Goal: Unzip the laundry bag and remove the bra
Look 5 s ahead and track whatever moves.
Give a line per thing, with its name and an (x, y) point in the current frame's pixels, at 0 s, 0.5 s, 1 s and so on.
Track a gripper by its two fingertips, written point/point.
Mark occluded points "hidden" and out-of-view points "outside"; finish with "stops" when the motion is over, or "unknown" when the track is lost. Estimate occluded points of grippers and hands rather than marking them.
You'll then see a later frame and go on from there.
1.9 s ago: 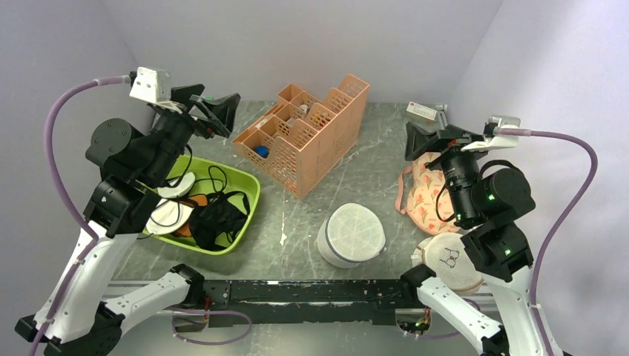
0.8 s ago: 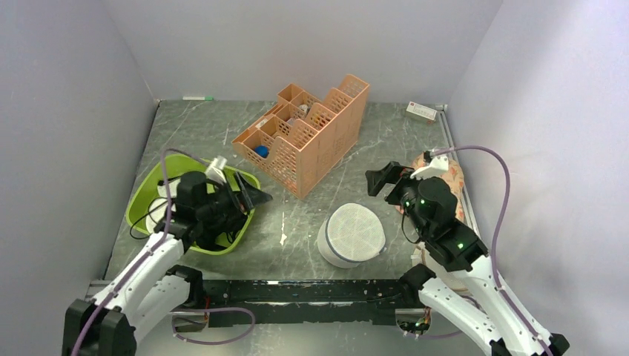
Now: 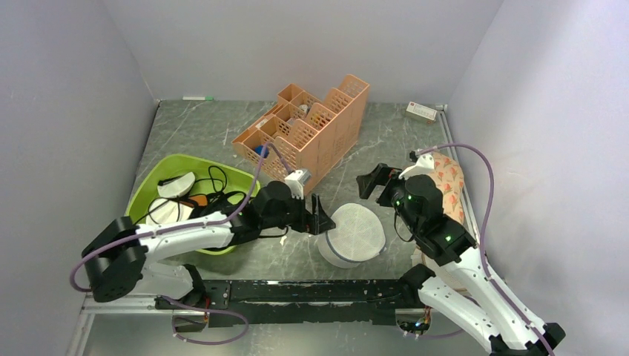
white mesh laundry bag: (351, 236) (348, 233) (313, 223) (299, 223) stops
robot's left gripper: (317, 220)/(335, 226) (329, 223)/(332, 223) (294, 215)/(294, 215) (277, 216)/(277, 216) stops
robot's right gripper: (359, 176)/(386, 181) (358, 181)/(387, 184) (329, 203)/(351, 194) (322, 218)/(331, 207) (326, 229)/(332, 220) (328, 237)/(330, 232) (325, 239)/(327, 234) stops

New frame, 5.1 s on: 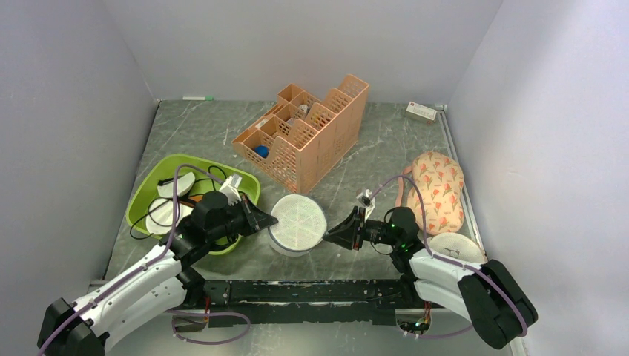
white mesh laundry bag: (297, 225) (296, 225) (296, 224) (297, 224) (301, 225) (301, 226) (304, 226) (305, 223) (307, 223) (310, 226) (311, 226)
robot's left gripper: (276, 220)/(276, 220) (266, 217)/(279, 214) (289, 219)/(310, 230) (309, 225)/(322, 236) (311, 231)/(311, 231) (306, 234)/(306, 234) (303, 228)/(310, 233) (311, 222)/(328, 235) (316, 222)/(335, 233) (302, 238)/(316, 246) (315, 228)/(328, 236)
robot's right gripper: (324, 236)/(325, 234) (324, 235)/(325, 235) (324, 231)/(324, 231) (325, 231)/(325, 231) (325, 227)/(325, 226) (328, 212)/(328, 212) (332, 225)/(332, 224) (330, 230)/(331, 229) (330, 223)/(331, 223) (332, 233)/(332, 233) (332, 231)/(333, 231)

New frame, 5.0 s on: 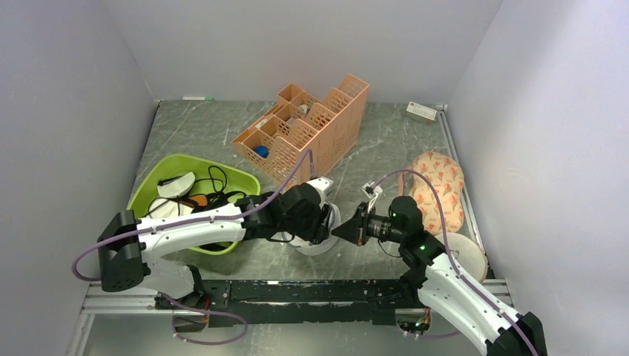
robot's left gripper: (316, 229)/(328, 236) (323, 231)/(323, 232) (327, 234)/(327, 234) (315, 234)/(316, 234) (302, 221)/(319, 234) (313, 226)/(326, 236) (322, 231)/(322, 231) (322, 227)/(322, 227) (313, 226)/(319, 231) (323, 221)/(337, 233) (326, 224)/(329, 226)
robot's right gripper: (332, 231)/(333, 231) (337, 219)/(337, 219) (344, 208)/(345, 208) (344, 222)/(344, 222) (335, 231)/(335, 231) (335, 231)/(335, 231) (336, 232)/(336, 232) (340, 218)/(341, 218) (343, 208)/(344, 208) (339, 216)/(340, 215) (339, 219)/(340, 219)

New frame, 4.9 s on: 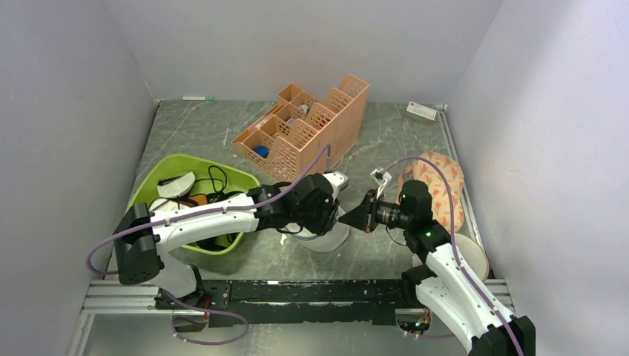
white mesh laundry bag: (319, 223) (320, 225) (321, 226) (320, 228) (319, 229) (321, 230) (324, 232) (325, 234) (325, 238) (324, 238) (319, 234)
robot's left gripper: (325, 224)/(332, 229) (326, 224)/(326, 224) (321, 224)/(321, 224) (314, 221)/(333, 235) (326, 219)/(338, 227) (329, 222)/(330, 223) (326, 226)/(326, 226) (323, 229)/(323, 229) (328, 237)/(328, 237) (332, 235)/(332, 235) (323, 205)/(323, 205)
robot's right gripper: (339, 219)/(340, 218) (340, 218)/(341, 217) (340, 205)/(340, 205) (339, 211)/(339, 211) (339, 216)/(339, 216) (338, 217)/(339, 216) (339, 210)/(339, 210) (338, 207)/(339, 207) (337, 211)/(337, 210) (333, 211)/(334, 211) (344, 210)/(363, 212)

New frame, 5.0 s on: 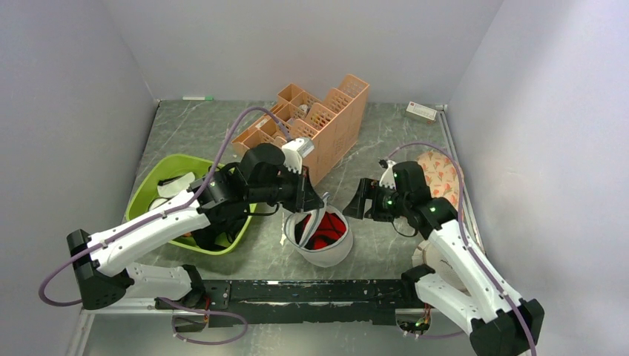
red bra with black straps: (321, 231) (321, 231) (326, 229) (331, 224) (326, 227) (328, 226) (328, 227) (328, 228) (326, 227) (314, 215) (297, 201)
robot's left gripper: (323, 204)/(323, 204) (322, 200)/(322, 200) (293, 191)/(293, 191) (262, 194)/(262, 194) (253, 206)/(265, 207) (290, 207)/(305, 212) (325, 224)/(338, 232) (326, 222)/(336, 229) (329, 218)/(329, 218) (326, 193)/(326, 193) (302, 159)/(302, 159)
robot's right gripper: (344, 212)/(364, 214) (327, 240)/(349, 243) (353, 235)/(357, 236) (359, 214)/(361, 214) (348, 215)/(365, 215) (352, 230)/(356, 231) stops

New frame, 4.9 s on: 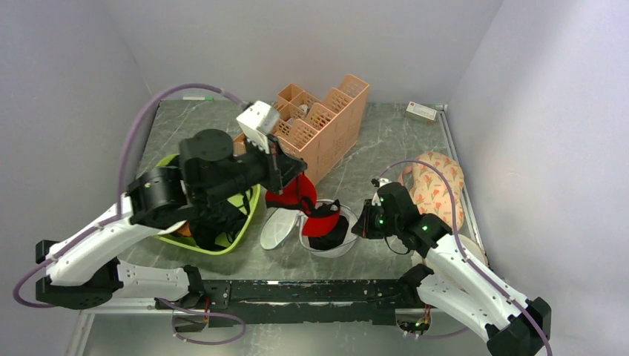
red bra with black straps: (303, 203) (256, 193) (233, 192) (220, 190) (213, 194) (214, 198) (213, 197) (213, 196) (210, 185) stops
robot's left gripper: (307, 164)/(307, 164) (262, 140)/(262, 140) (229, 131)/(229, 131) (182, 114)/(182, 114) (218, 173)/(218, 173) (198, 188)/(206, 187) (196, 175)/(223, 167) (253, 195)/(272, 194) (316, 228)/(326, 233) (319, 225)/(328, 230) (304, 220)/(322, 230)

